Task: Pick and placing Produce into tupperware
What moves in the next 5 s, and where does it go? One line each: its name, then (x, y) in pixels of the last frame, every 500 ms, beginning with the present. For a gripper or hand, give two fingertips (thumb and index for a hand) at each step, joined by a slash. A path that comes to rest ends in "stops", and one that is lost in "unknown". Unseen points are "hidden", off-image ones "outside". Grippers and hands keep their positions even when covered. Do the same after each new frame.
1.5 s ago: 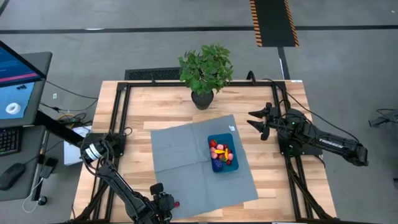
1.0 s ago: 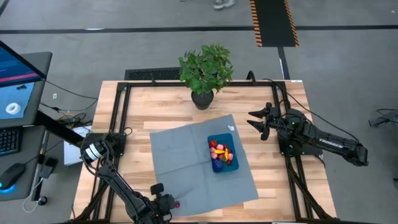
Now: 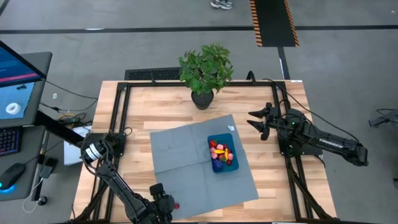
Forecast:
robot's left gripper: (170, 198)/(172, 209) (172, 202)/(174, 211) (172, 201)/(174, 209) (174, 204)/(175, 208) stops

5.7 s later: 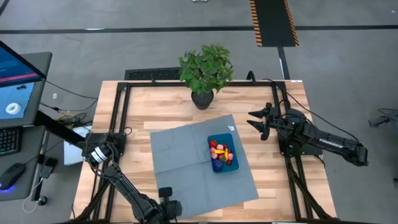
small red toy berry: hidden (181, 197) (183, 195) (185, 193) (171, 144) (178, 132) (182, 129) (200, 132) (214, 147) (219, 153) (220, 154)
robot's left gripper: (176, 209)/(176, 209) (176, 197)/(176, 197) (188, 207)/(188, 207) (184, 195)/(184, 195) (172, 149)/(172, 149) (178, 136)/(178, 136) (181, 132)/(181, 132) (194, 132)/(194, 132) (217, 152)/(217, 152) (217, 153)/(218, 155) (223, 152)/(221, 160)

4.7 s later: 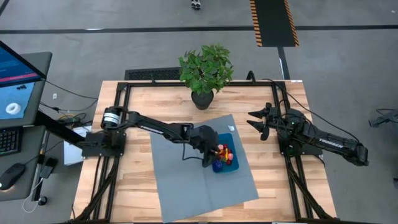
robot's left gripper: (220, 153)/(220, 158) (214, 157)/(211, 166) (178, 154)/(175, 163) (162, 150)/(159, 158) (155, 140)/(153, 148) (157, 132)/(157, 140) (158, 132)/(157, 140) (158, 132)/(157, 140) (158, 126)/(159, 133) stops
robot's right gripper: (247, 121)/(248, 113) (247, 121)/(248, 113) (247, 120)/(248, 114) (264, 144)/(257, 134) (262, 137)/(257, 127) (256, 130)/(255, 119) (255, 132)/(253, 122) (250, 123)/(251, 113) (250, 122)/(251, 113) (250, 129)/(250, 119) (252, 137)/(249, 127)

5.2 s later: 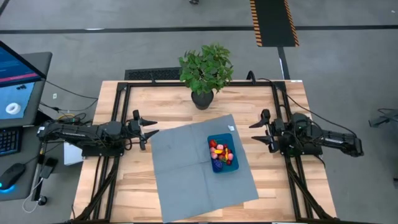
robot's left gripper: (158, 123)/(159, 130) (158, 123)/(159, 130) (158, 123)/(159, 130) (158, 123)/(159, 130) (157, 123)/(158, 130) (156, 132)/(155, 139) stops
robot's right gripper: (252, 137)/(249, 127) (249, 127)/(249, 118) (248, 131)/(249, 120) stops

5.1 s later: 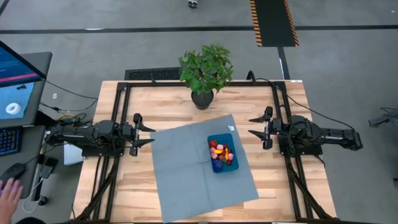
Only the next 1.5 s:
human hand: (0, 195)/(1, 181) (0, 182)/(8, 171) stops

